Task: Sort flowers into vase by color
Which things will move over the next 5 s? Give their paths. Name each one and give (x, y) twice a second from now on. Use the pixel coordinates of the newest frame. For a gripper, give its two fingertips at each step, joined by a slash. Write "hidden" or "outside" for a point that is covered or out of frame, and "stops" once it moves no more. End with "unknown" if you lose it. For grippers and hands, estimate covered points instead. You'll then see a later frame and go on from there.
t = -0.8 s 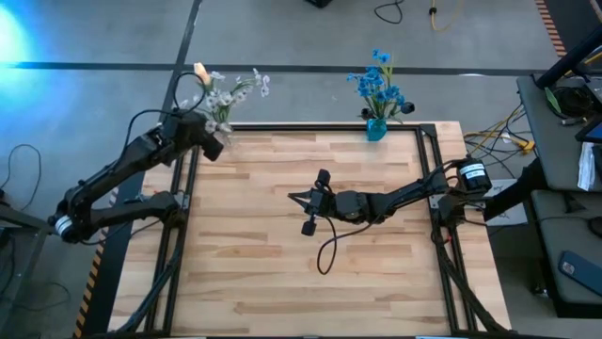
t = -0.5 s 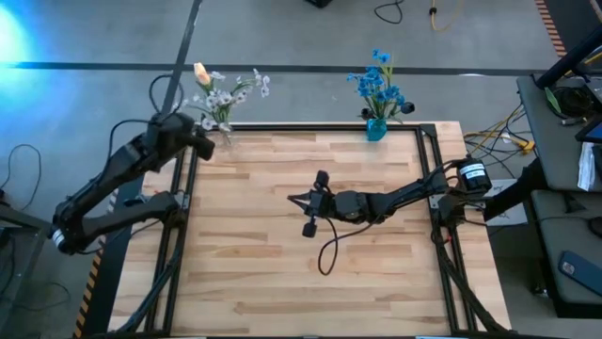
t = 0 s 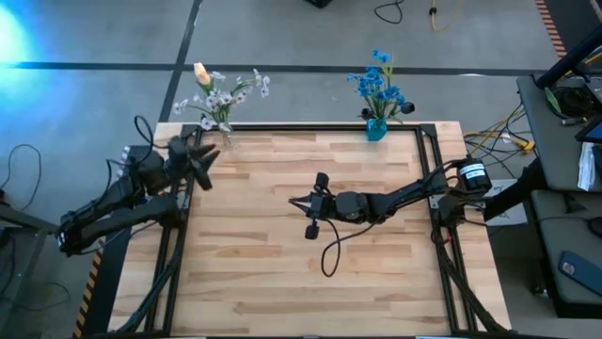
robot's left gripper: (216, 145)/(219, 150) (240, 175)/(241, 177) (245, 182)/(245, 182) (244, 188)/(244, 188) (236, 184)/(236, 184) (237, 182)/(237, 182) (239, 184)/(239, 184) (241, 185)/(241, 185) stops
robot's right gripper: (288, 200)/(288, 200) (303, 203)/(303, 203) (346, 194)/(346, 194) (369, 188)/(369, 188) (380, 185)/(380, 185) stops

